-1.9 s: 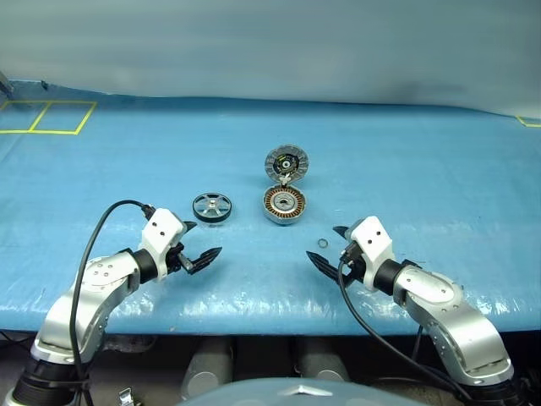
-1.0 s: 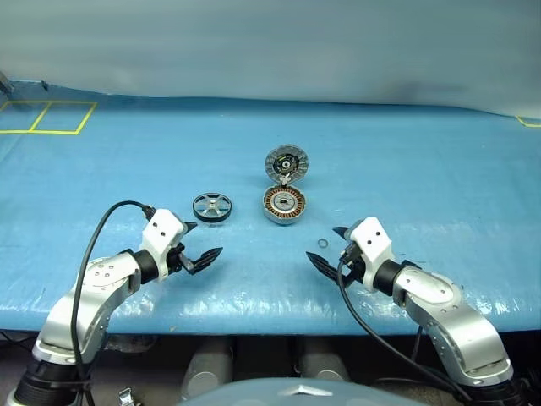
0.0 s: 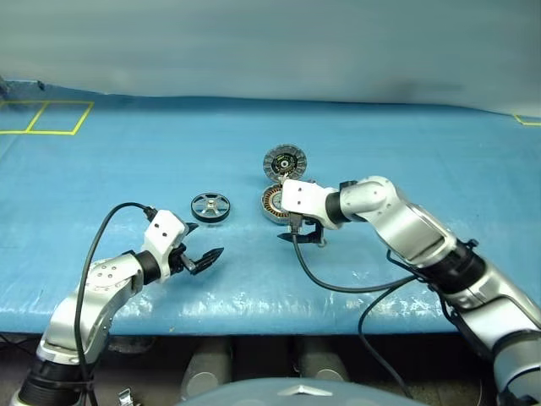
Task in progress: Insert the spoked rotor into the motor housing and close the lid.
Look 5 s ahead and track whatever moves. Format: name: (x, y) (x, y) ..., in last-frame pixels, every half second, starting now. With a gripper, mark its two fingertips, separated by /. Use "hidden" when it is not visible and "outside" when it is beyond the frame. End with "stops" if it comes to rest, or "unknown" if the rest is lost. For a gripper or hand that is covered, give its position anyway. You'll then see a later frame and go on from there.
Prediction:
motor housing with copper coils: (281, 205) (281, 205) (283, 205) (272, 220) (268, 233) (265, 239) stops
round metal motor lid: (285, 163) (283, 163) (287, 164) (275, 178) (274, 191) (261, 196) stops
small metal ring washer: (321, 243) (320, 242) (320, 242) (319, 242) hidden hidden hidden (320, 242) (320, 242) (315, 243) (290, 228)
left gripper: (199, 225)/(224, 249) (197, 231)/(223, 253) (197, 231)/(224, 253) (198, 232)/(223, 254) (200, 232)/(225, 254) (201, 232)/(227, 254) (205, 229)/(230, 252) (210, 226)/(234, 251) (212, 228)/(236, 254) stops
right gripper: (286, 200)/(277, 236) (287, 197)/(281, 234) (287, 202)/(284, 224) (277, 219)/(273, 239) (273, 234)/(269, 254) (272, 231)/(265, 274) (283, 218)/(275, 257) (330, 213)/(303, 237) (334, 226)/(306, 240) (316, 239)/(307, 243) (293, 224)/(284, 230)

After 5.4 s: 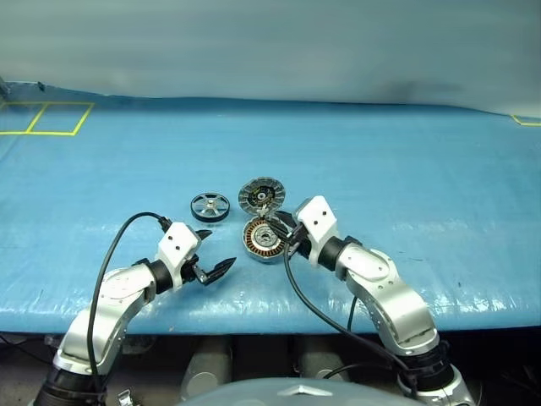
small metal ring washer: (270, 217) (263, 230) (262, 234) stops
left gripper: (212, 232)/(236, 258) (212, 232)/(236, 258) (212, 233)/(236, 258) (213, 231)/(236, 257) (213, 230)/(237, 256) (213, 231)/(238, 257) (213, 232)/(237, 258) (212, 233)/(237, 258) (213, 231)/(237, 257) (200, 217)/(224, 245) (198, 187)/(208, 217)
right gripper: (274, 212)/(265, 220) (265, 224)/(258, 233) (263, 228)/(256, 237) (267, 226)/(256, 238) (266, 225)/(256, 236) (260, 229)/(255, 235) (263, 232)/(261, 236) (266, 231)/(263, 234) (272, 223)/(269, 227) (270, 228)/(267, 231) (263, 230)/(261, 233)

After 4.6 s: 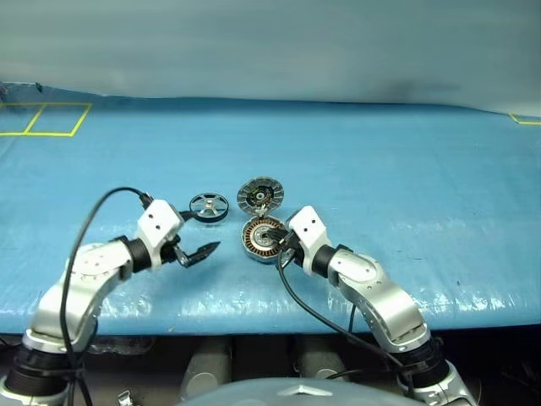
spoked rotor: (209, 207) (208, 207) (206, 207) (205, 207) (206, 207) (207, 208) (205, 208) (205, 207) (205, 206) (203, 208) (192, 213)
left gripper: (197, 213)/(221, 242) (198, 181)/(205, 211) (197, 186)/(196, 214) (200, 186)/(196, 212) (203, 189)/(201, 208) (207, 199)/(206, 210) (206, 201)/(206, 211) (205, 201)/(205, 211) (205, 200)/(204, 211) (205, 202)/(204, 213) (194, 208)/(191, 218)
right gripper: (269, 229)/(266, 233) (262, 230)/(260, 233) (261, 235)/(258, 237) stops

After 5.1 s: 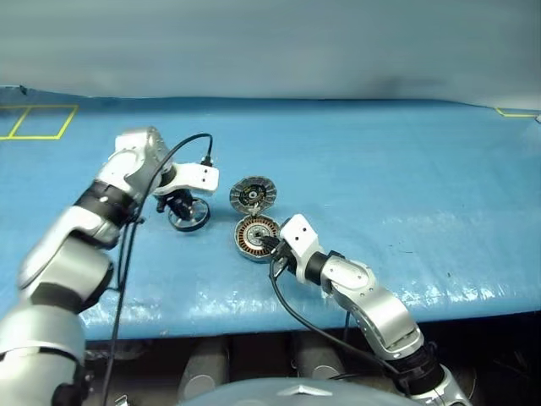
motor housing with copper coils: (257, 239) (265, 237) (265, 237) (266, 238) (269, 239) (269, 244) stops
round metal motor lid: (253, 195) (261, 194) (260, 194) (262, 194) (265, 194) (270, 199) stops
spoked rotor: (189, 214) (225, 255) (253, 232) (259, 227) (265, 228) (266, 235) (265, 233) (266, 235) (268, 239) stops
left gripper: (191, 209)/(188, 219) (227, 244)/(222, 263) (246, 222)/(252, 241) (253, 217)/(260, 234) (260, 218)/(265, 235) (264, 226)/(265, 244) (260, 222)/(262, 240) (261, 224)/(259, 246) (263, 227)/(256, 254) (270, 227)/(261, 258) (260, 255)/(258, 266)
right gripper: (263, 237)/(260, 239) (286, 233)/(284, 237) (306, 242)/(304, 244) (302, 254)/(300, 256) (299, 255)/(298, 257) (298, 257)/(296, 260) (297, 260)/(295, 262) (296, 260)/(294, 262) (296, 260)/(295, 263) (297, 261)/(295, 263) (307, 249)/(305, 252)

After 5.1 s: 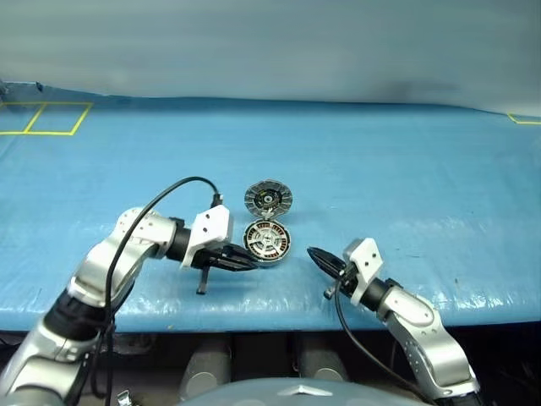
left gripper: (258, 261)/(258, 267) (237, 244)/(239, 245) (230, 244)/(232, 246) (232, 245)/(234, 247) (234, 247)/(236, 249) (235, 247)/(237, 249) (233, 237)/(235, 240) (227, 223)/(229, 226) (238, 204)/(239, 207) (249, 185)/(250, 187) (267, 178)/(268, 181)
right gripper: (309, 247)/(307, 250) (264, 222)/(262, 225) (257, 232)/(255, 234) (256, 231)/(254, 234) (260, 230)/(258, 233) (260, 233)/(258, 236) (257, 229)/(255, 231) (254, 225)/(253, 228) (271, 239)/(270, 242) (288, 253)/(287, 256) (299, 262)/(297, 265)

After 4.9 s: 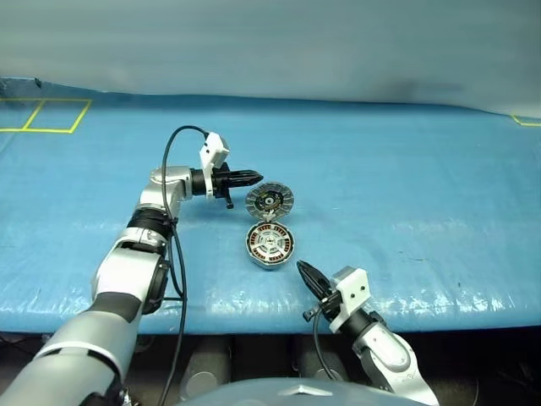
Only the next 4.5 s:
round metal motor lid: (270, 201) (271, 208) (272, 226) (272, 240) (273, 239) (273, 239) (271, 240) stops
left gripper: (262, 175)/(263, 178) (282, 192)/(282, 195) (285, 218)/(284, 222) (277, 245)/(277, 249) (262, 241)/(262, 244) (246, 238)/(248, 240) (243, 238)/(245, 240) (243, 237)/(246, 239) (240, 234)/(243, 237) (239, 234)/(242, 237)
right gripper: (298, 261)/(297, 263) (301, 266)/(299, 268) (302, 263)/(300, 265) (301, 256)/(297, 261) (291, 234)/(279, 249) (280, 212)/(261, 237) (276, 217)/(256, 244) (270, 222)/(253, 244) stops

